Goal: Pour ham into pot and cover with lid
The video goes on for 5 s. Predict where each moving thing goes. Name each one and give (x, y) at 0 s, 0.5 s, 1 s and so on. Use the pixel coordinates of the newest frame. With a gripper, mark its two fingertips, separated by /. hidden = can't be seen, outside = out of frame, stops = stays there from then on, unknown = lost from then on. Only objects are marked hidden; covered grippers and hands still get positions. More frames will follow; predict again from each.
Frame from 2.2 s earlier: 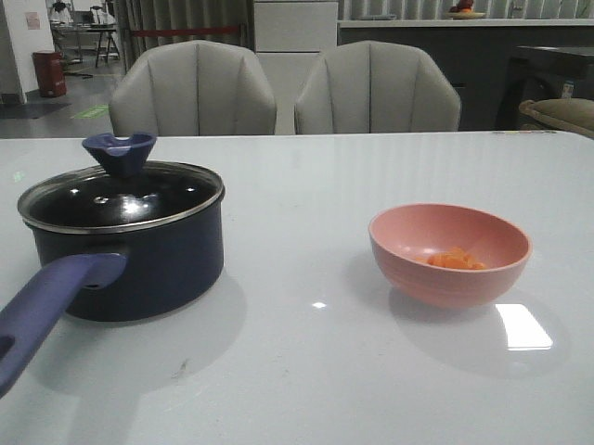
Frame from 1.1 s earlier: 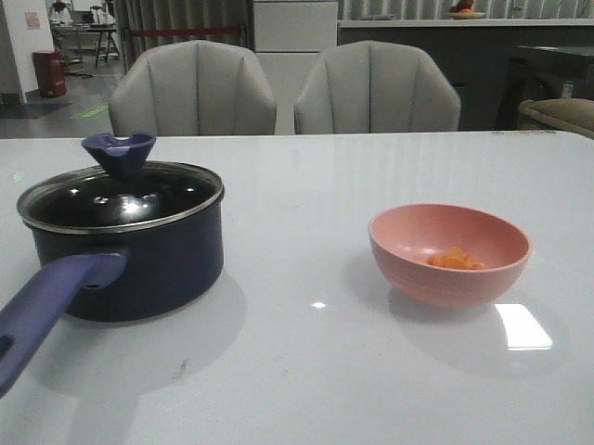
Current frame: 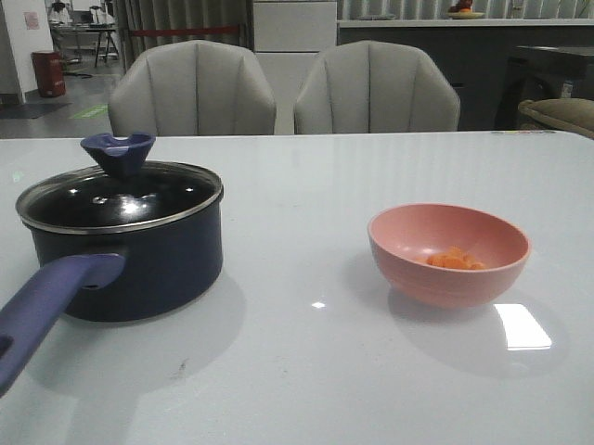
glass lid with blue knob: (121, 188) (121, 188) (121, 188) (121, 188) (121, 188) (121, 188) (121, 188) (121, 188) (113, 173) (74, 146) (11, 121)
robot's left gripper: outside outside outside outside (103, 137)/(172, 125) (146, 170)/(211, 158) (149, 202)/(213, 193) (162, 206)/(214, 197) (169, 202)/(218, 193) (114, 159)/(166, 153) outside

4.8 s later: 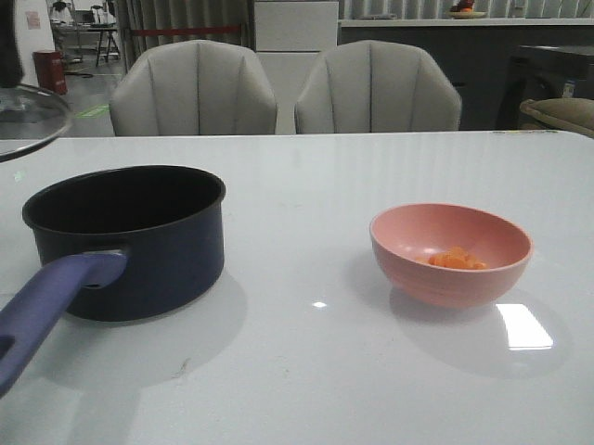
glass lid with blue knob: (11, 121) hidden hidden hidden (1, 271) stops
robot's left gripper: (4, 135)/(60, 131) outside outside outside outside outside outside outside stops
robot's right gripper: outside outside outside outside outside outside outside outside outside outside (574, 134)/outside

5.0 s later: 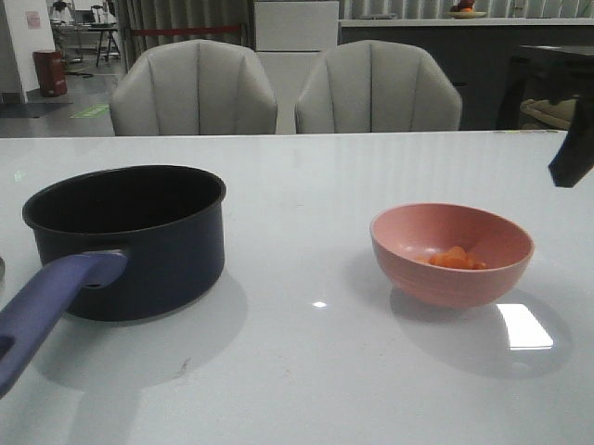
pink bowl: (450, 255) (454, 254) (452, 246) (369, 167) (202, 112) (124, 64) (103, 83) (95, 110) (106, 105) (103, 79) (96, 57)
orange ham slices: (456, 261) (457, 261) (455, 252) (371, 175) (205, 139) (131, 106) (127, 141) (122, 187) hidden hidden hidden
robot's right gripper: (583, 129)/outside (499, 205)/(548, 208) (505, 221)/(525, 222) (428, 131)/(447, 132) (246, 60)/(265, 62) outside outside outside outside (144, 0)/outside outside

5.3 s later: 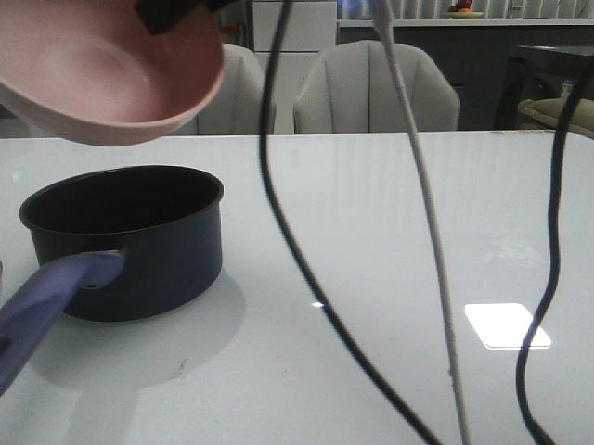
pink bowl: (100, 61) (320, 120) (413, 211) (430, 258) (433, 264) stops
robot's right gripper: outside (385, 60)/(401, 59) (447, 184)/(462, 184) (459, 201)/(490, 200) (472, 79)/(508, 79) outside outside stops

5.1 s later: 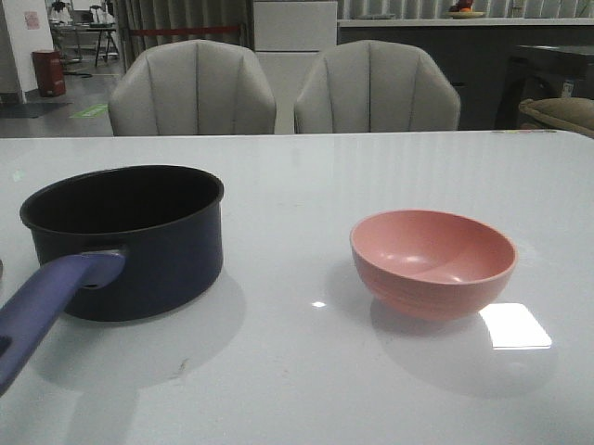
glass lid with blue knob: (1, 271) (1, 271) (1, 271) (1, 271) (1, 271) (1, 271) hidden (69, 125) (100, 155) (121, 177) (123, 182)
robot's left gripper: outside outside outside outside outside outside outside (35, 143)/(85, 138) (154, 186)/(200, 185) (166, 187)/(210, 187) (169, 200)/(219, 200)

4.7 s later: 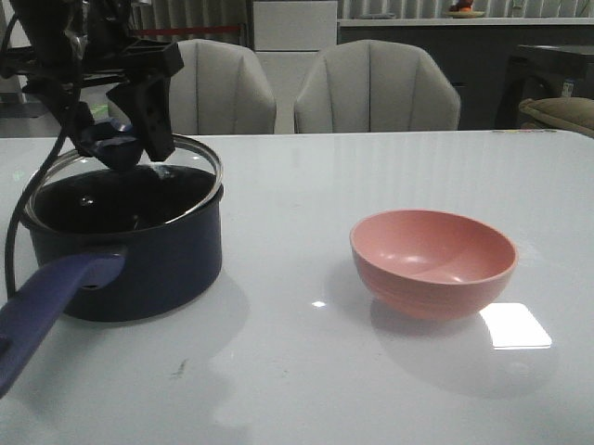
robot's left gripper: (169, 197)/(212, 197) (167, 197)/(220, 197) (164, 165)/(218, 165) (80, 104)/(145, 103) outside outside stops

